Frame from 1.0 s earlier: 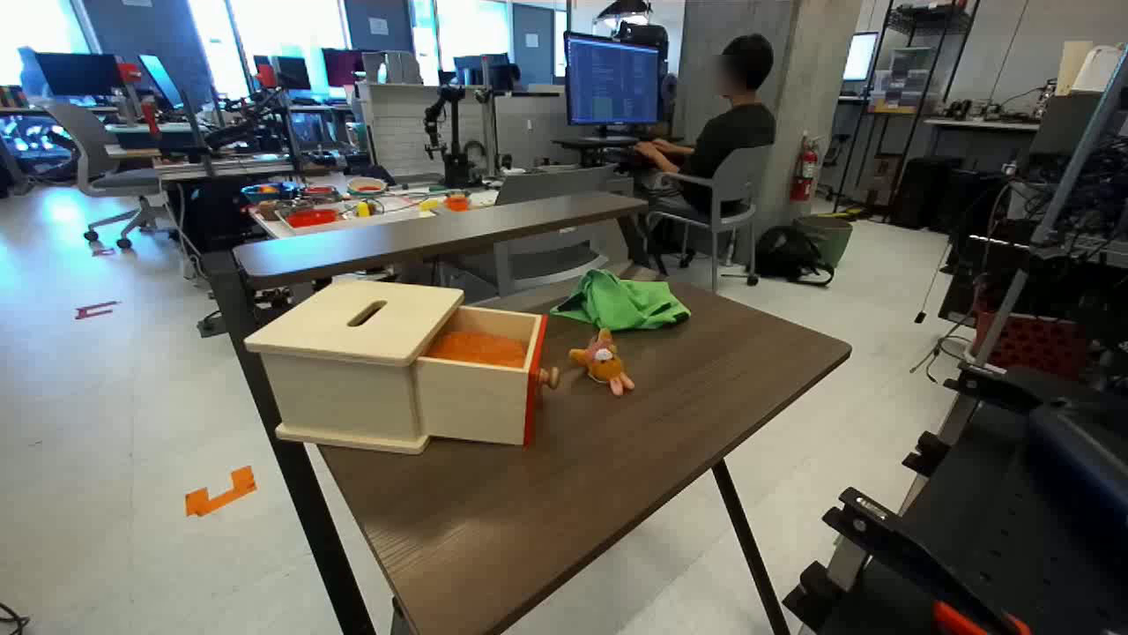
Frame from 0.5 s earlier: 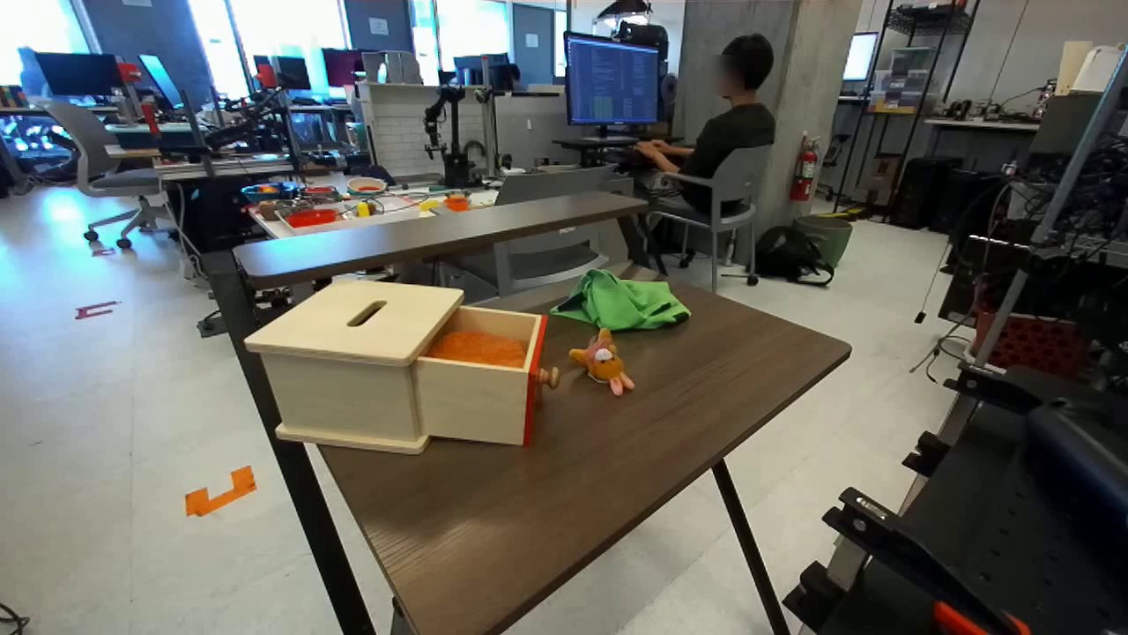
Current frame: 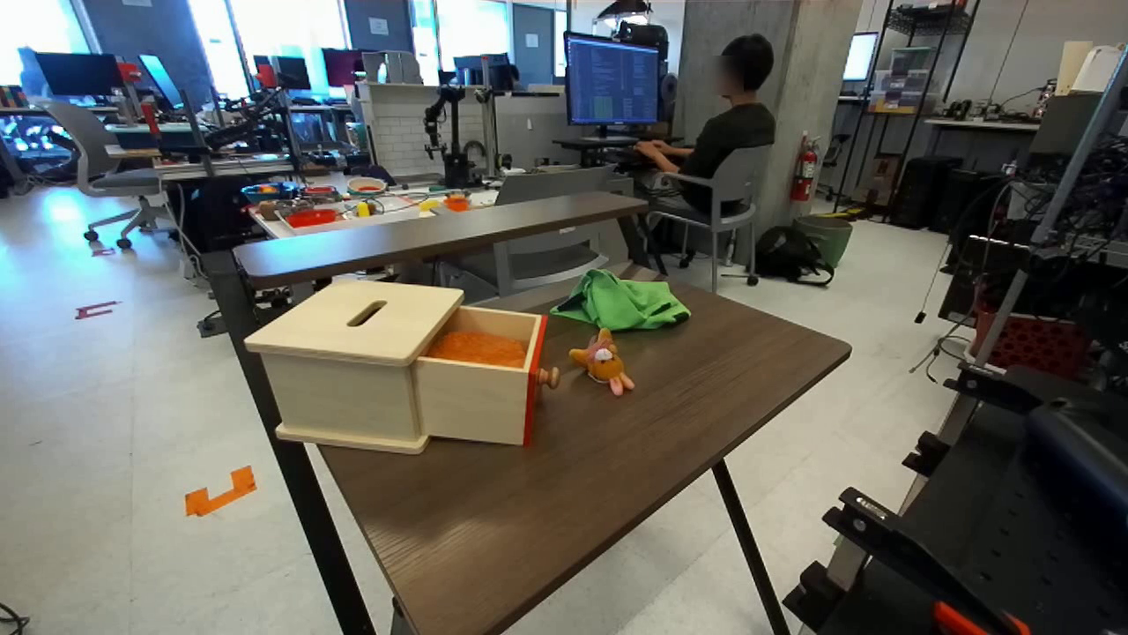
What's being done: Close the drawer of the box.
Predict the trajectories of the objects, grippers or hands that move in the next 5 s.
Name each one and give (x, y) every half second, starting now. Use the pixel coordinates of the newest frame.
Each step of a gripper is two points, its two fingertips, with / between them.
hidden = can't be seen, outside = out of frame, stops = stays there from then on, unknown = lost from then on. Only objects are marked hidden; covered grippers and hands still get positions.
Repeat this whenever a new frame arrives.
gripper: outside outside outside outside outside outside (847, 61)/(858, 63) (775, 188)/(784, 220) (767, 201)/(776, 234) (711, 308)/(712, 349) (631, 345)/(621, 388)

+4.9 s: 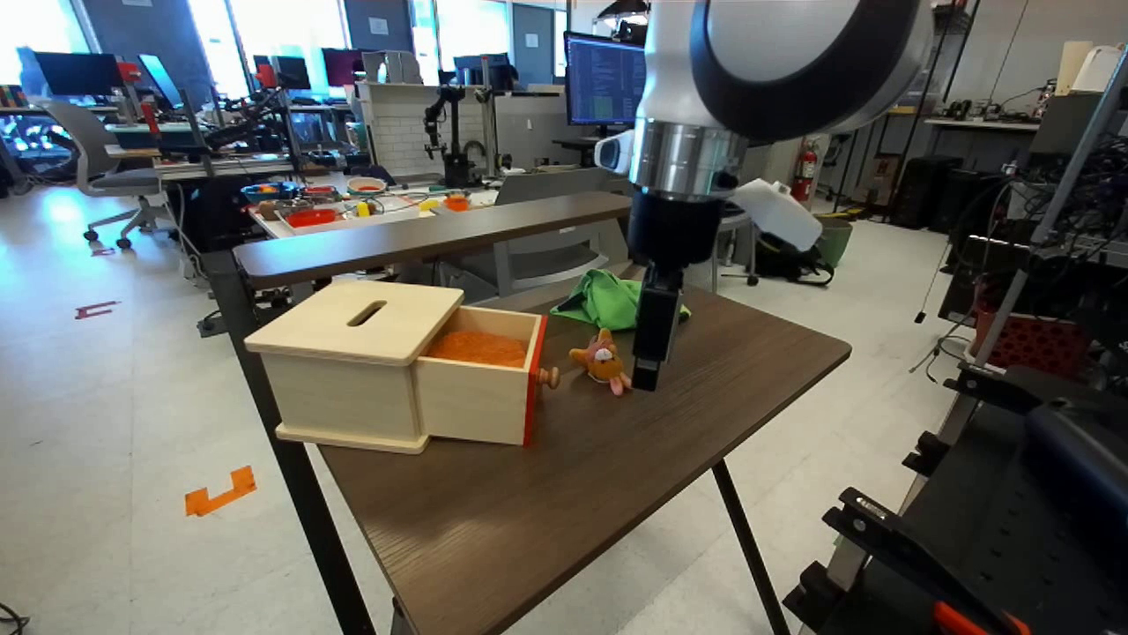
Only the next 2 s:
wooden drawer with red front: (472, 372) (471, 372) (455, 371) (425, 367) (388, 364)
gripper: (650, 343)/(643, 386) (590, 350)/(576, 393) (543, 350)/(529, 394) (512, 341)/(496, 385) (474, 341)/(451, 384)

